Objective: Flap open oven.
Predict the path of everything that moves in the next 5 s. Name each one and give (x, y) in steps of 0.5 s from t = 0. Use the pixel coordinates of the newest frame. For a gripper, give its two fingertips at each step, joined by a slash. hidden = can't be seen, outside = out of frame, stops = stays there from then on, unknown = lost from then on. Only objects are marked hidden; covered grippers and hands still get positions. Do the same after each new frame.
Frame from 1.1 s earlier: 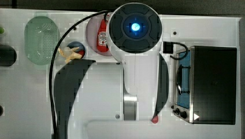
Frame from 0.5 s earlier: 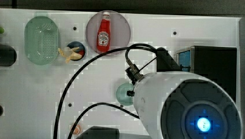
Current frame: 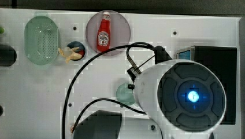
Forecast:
blue oven door with black handle: (184, 79) (184, 79) (184, 79) (184, 79) (184, 79) (184, 79) (180, 79) (173, 78) (164, 78) stops
gripper: (145, 92)/(139, 84) (162, 99)/(157, 91) (183, 94)/(177, 90) (187, 90)/(180, 89) (189, 84)/(183, 83) (187, 83)/(181, 82) (183, 81)/(177, 81) (167, 78)/(162, 78) (149, 80)/(145, 81) (147, 79)/(143, 79) (138, 67)/(133, 65)

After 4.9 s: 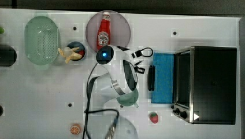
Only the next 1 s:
gripper: (140, 72)/(135, 71) (138, 56)/(133, 52) (141, 82)/(135, 76)

